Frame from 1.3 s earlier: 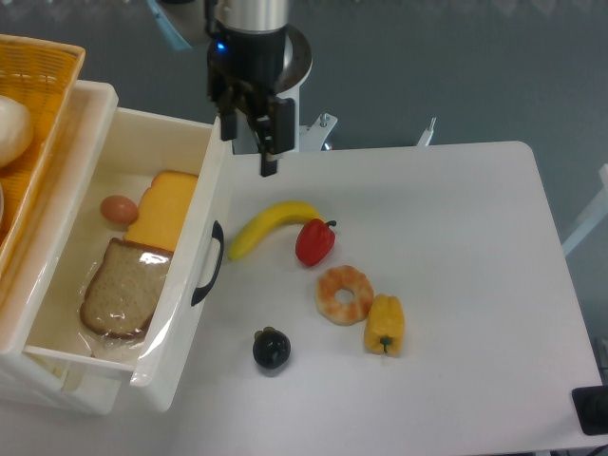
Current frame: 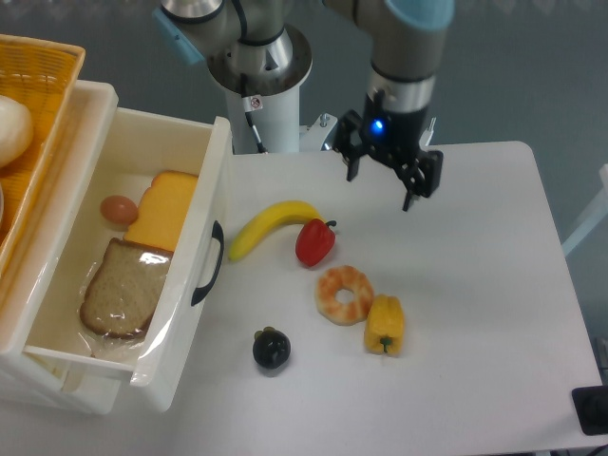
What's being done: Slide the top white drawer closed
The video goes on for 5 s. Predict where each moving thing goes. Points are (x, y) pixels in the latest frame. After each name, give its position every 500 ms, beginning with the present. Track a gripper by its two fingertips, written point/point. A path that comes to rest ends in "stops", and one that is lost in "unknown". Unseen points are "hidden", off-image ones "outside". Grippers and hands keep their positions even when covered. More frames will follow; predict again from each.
white drawer with black handle: (133, 255) (133, 255) (133, 255) (133, 255) (133, 255) (133, 255) (133, 255) (133, 255) (129, 254) (117, 251) (93, 247)
brown egg: (119, 209) (119, 209) (119, 209) (119, 209) (119, 209) (119, 209) (119, 209) (119, 209) (116, 209) (105, 207) (83, 204)
orange cheese slice: (165, 212) (165, 212) (165, 212) (165, 212) (165, 212) (165, 212) (165, 212) (165, 212) (162, 211) (151, 209) (127, 205)
wrapped bread slice: (125, 289) (125, 289) (125, 289) (125, 289) (125, 289) (125, 289) (125, 289) (125, 289) (122, 288) (111, 286) (87, 282)
gripper: (405, 205)/(354, 178) (428, 231)/(373, 214) (423, 257)/(369, 251) (398, 291)/(345, 285) (370, 308)/(318, 301) (338, 313)/(287, 304) (303, 318)/(250, 306) (288, 316)/(235, 303) (278, 314)/(224, 299) (266, 314)/(213, 297) (242, 313)/(189, 294)

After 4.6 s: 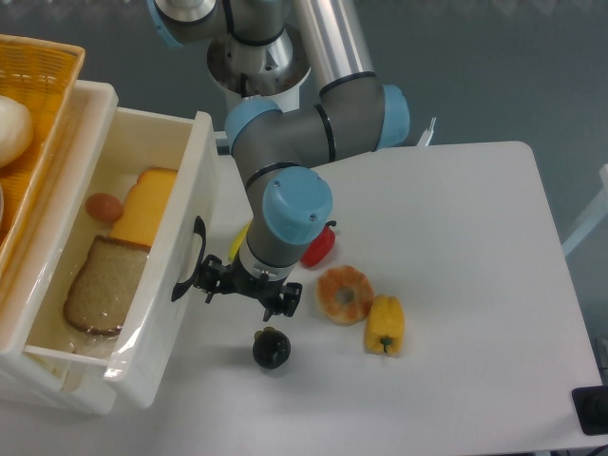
white drawer with black handle: (115, 251) (90, 246) (73, 242) (64, 240) (55, 239) (49, 237) (46, 237) stops
brown egg: (104, 207) (81, 203) hidden hidden hidden hidden hidden hidden hidden hidden hidden
orange cheese slice: (149, 209) (124, 204) (108, 201) (100, 200) (95, 199) hidden hidden hidden hidden hidden hidden
wrapped bread slice: (109, 286) (85, 281) (68, 277) (60, 276) (55, 275) hidden hidden hidden hidden hidden hidden
gripper: (265, 314)/(211, 297) (240, 314)/(187, 294) (225, 313)/(172, 291) (214, 314)/(162, 290) (207, 314)/(155, 289) (196, 312)/(144, 286) (195, 312)/(144, 286) (191, 312)/(140, 286) (218, 316)/(168, 288) (307, 300)/(262, 264) (368, 264)/(324, 227)

